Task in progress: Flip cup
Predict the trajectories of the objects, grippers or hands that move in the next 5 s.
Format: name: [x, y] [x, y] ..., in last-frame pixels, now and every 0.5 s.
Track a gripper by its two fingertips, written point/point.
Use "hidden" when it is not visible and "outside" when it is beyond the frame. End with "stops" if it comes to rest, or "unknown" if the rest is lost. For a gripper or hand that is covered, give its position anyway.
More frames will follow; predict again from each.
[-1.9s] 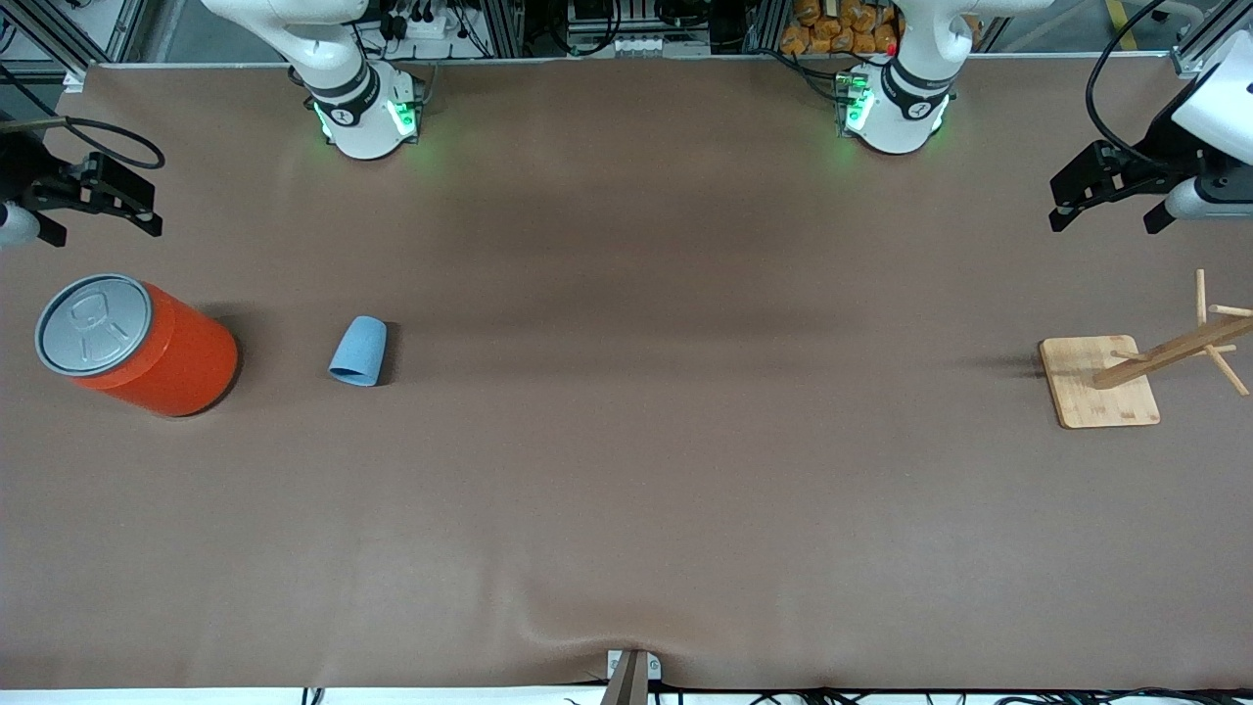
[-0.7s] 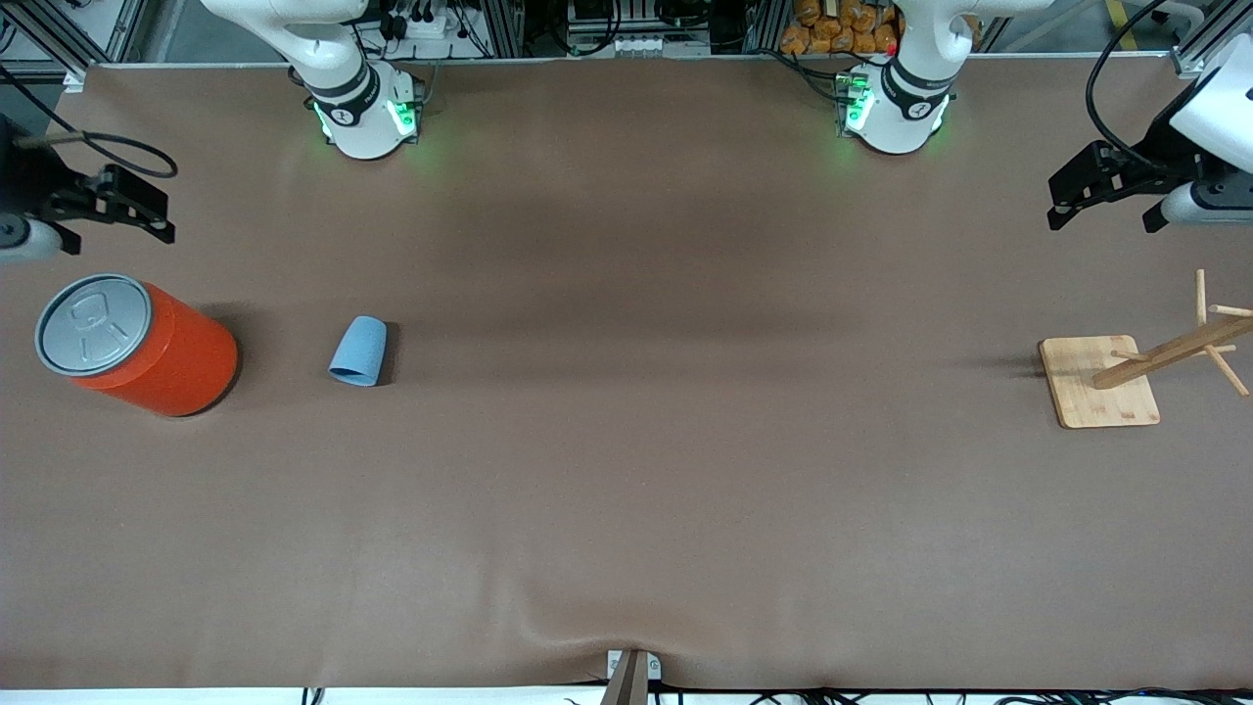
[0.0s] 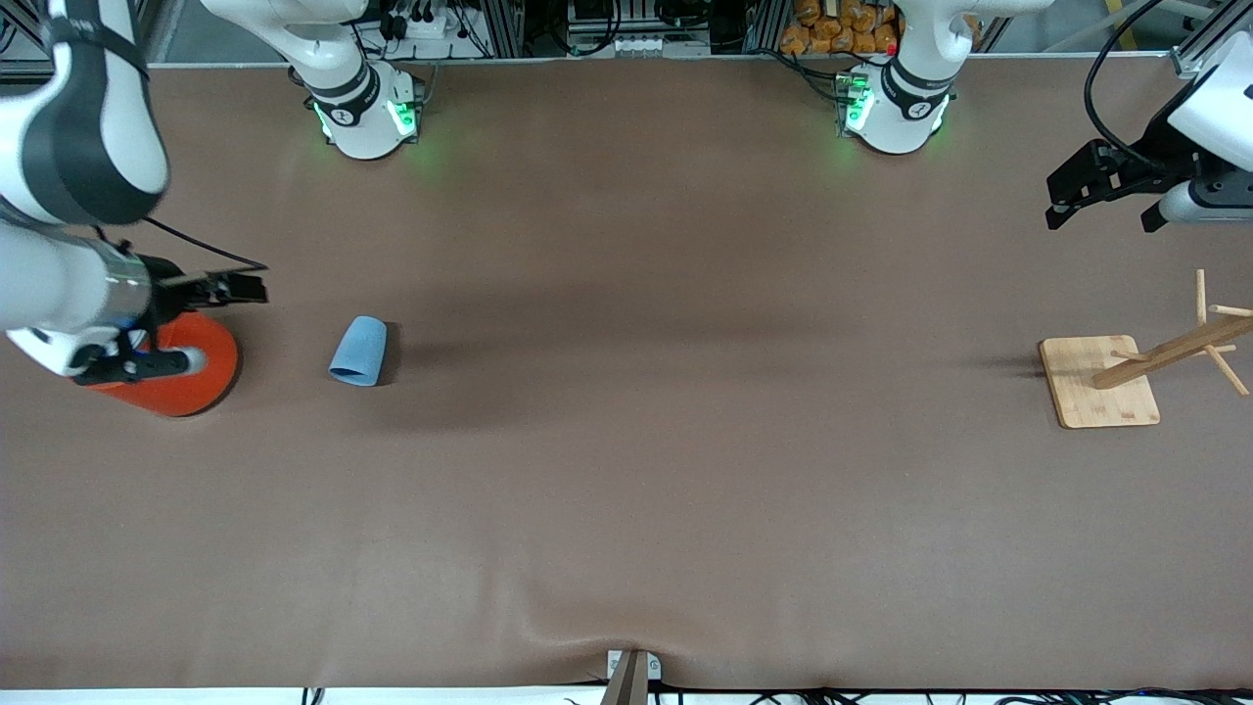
blue cup: [358, 351] [358, 351] [358, 351] [358, 351] [358, 351] [354, 351] [421, 355] [583, 351] [650, 337] stops
robot's left gripper: [1053, 223]/[1141, 225] [1048, 223]/[1136, 226] [1040, 222]/[1125, 226] [1016, 220]/[1103, 226] [1009, 223]/[1095, 230] [1015, 224]/[1101, 230] [1015, 225]/[1101, 232] [1013, 232]/[1099, 238] stops
robot's right gripper: [195, 302]/[260, 294] [268, 303]/[327, 304] [288, 296]/[344, 297] [319, 315]/[371, 316] [324, 340]/[373, 343] [340, 355]/[379, 354] [365, 369]/[408, 349] [568, 375]/[596, 334] [660, 348]/[666, 309] [658, 347]/[663, 312] [652, 354]/[656, 314]

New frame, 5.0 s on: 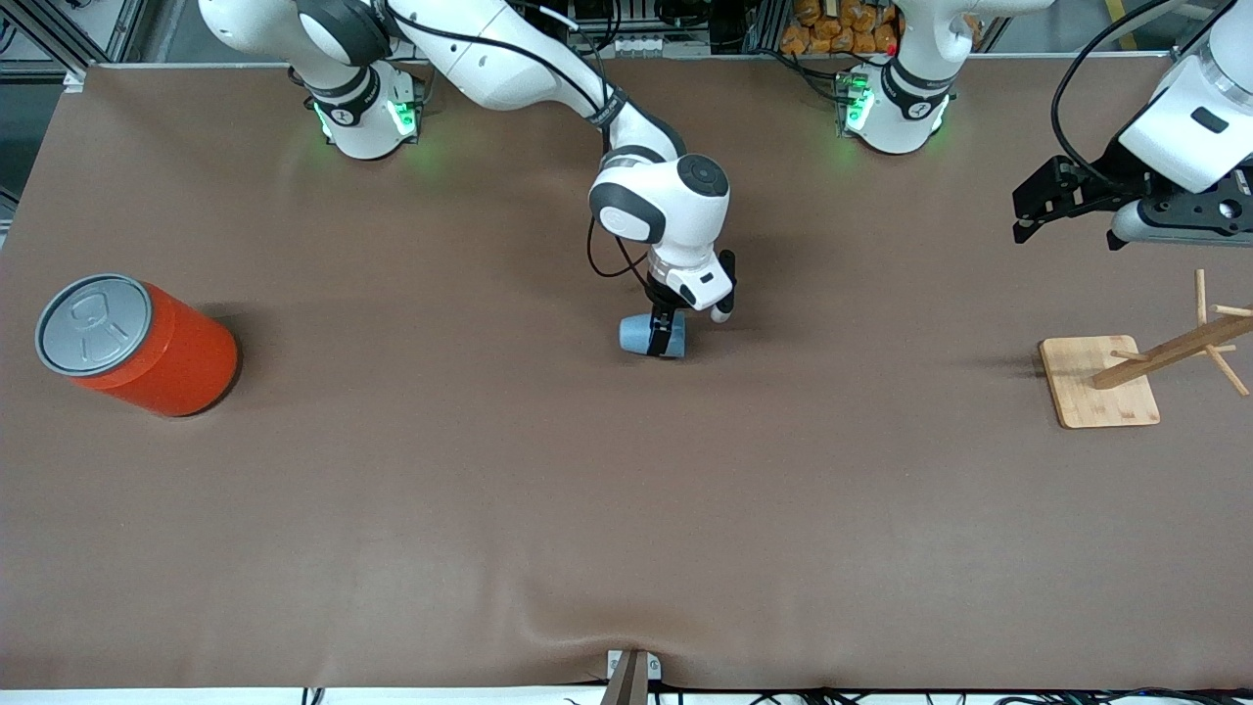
robot's left gripper: [1020, 237]/[1106, 242] [1018, 241]/[1104, 247] [1020, 243]/[1106, 248] [1022, 241]/[1109, 247] [1021, 232]/[1109, 239] [904, 248]/[972, 260] [819, 290]/[872, 299] [782, 288]/[831, 293] [746, 281]/[782, 282] [726, 298]/[744, 304] [699, 303]/[712, 310]
robot's right gripper: [652, 353]/[656, 314] [651, 355]/[656, 314] [647, 338]/[656, 295] [599, 342]/[626, 294] [359, 382]/[422, 339] [164, 371]/[245, 344] [118, 295]/[197, 298] [128, 274]/[202, 279] [81, 240]/[162, 245] [61, 236]/[145, 241] [62, 239]/[148, 241]

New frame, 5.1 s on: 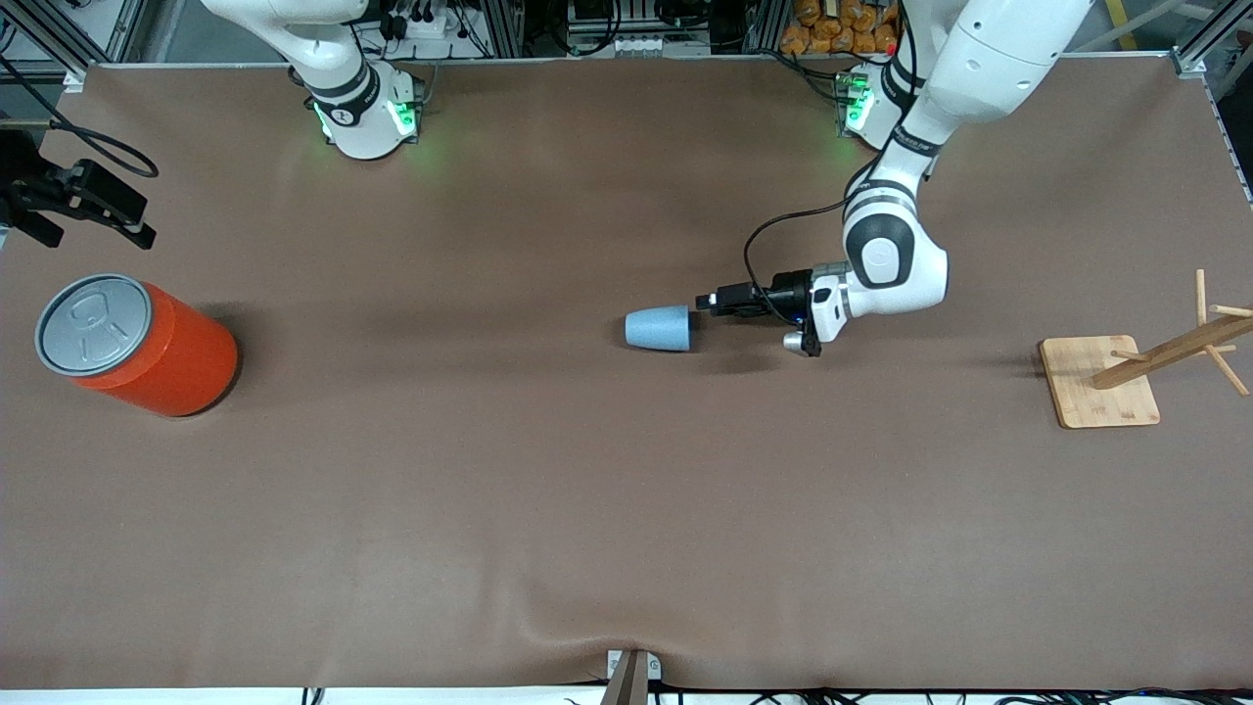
blue cup: [658, 329] [658, 329] [661, 337] [667, 349] [698, 372] [747, 403] [821, 415] [880, 393] [896, 372] [906, 363] [906, 362]
robot's left gripper: [696, 304]/[709, 310] [676, 314]/[690, 319] [666, 322]/[675, 326] [665, 334]/[667, 335] [685, 373]/[687, 373] [741, 403]/[743, 403] [808, 415]/[810, 415] [868, 388]/[871, 388] [878, 371]/[882, 370] [892, 367]/[895, 366] [887, 374]/[906, 372]

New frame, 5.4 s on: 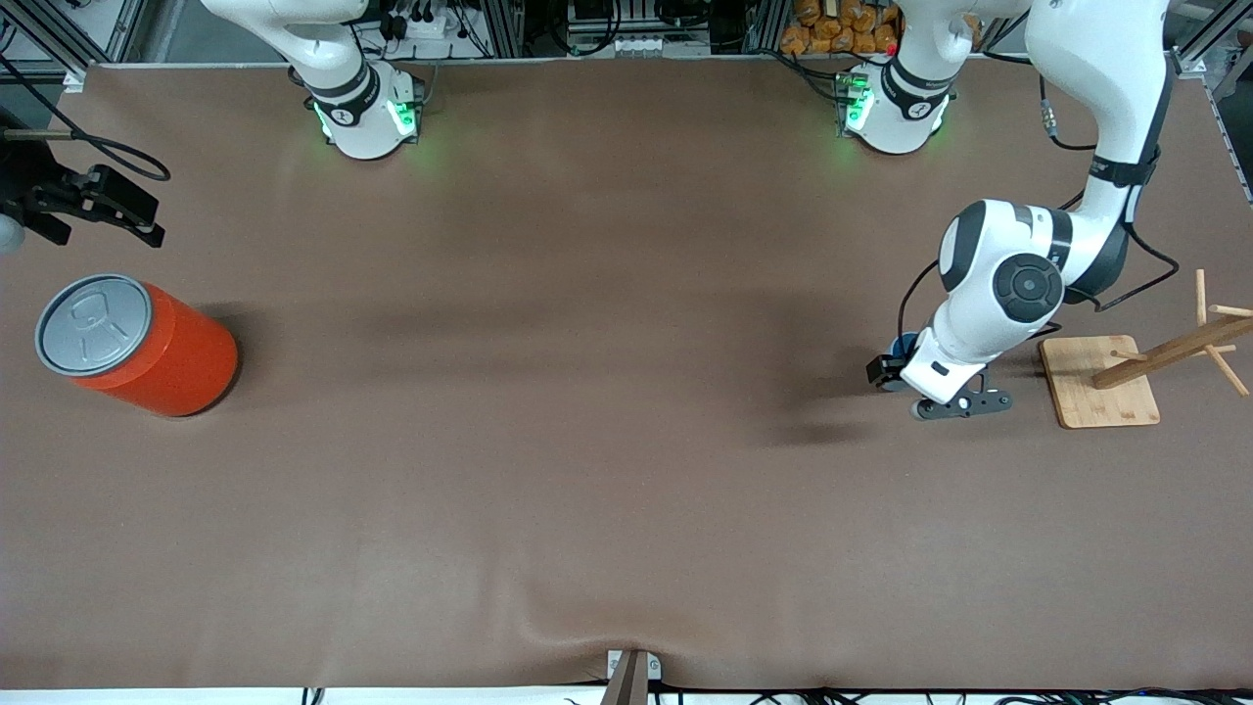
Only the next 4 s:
robot's left gripper: [879, 382]/[926, 376] [909, 393]/[969, 384] [958, 388]/[1028, 377] [1009, 305]/[1090, 294] [1024, 253]/[1113, 253] [1027, 244]/[1117, 245] [1070, 247]/[1162, 247] [1085, 231]/[1171, 231] [1062, 215]/[1145, 210]

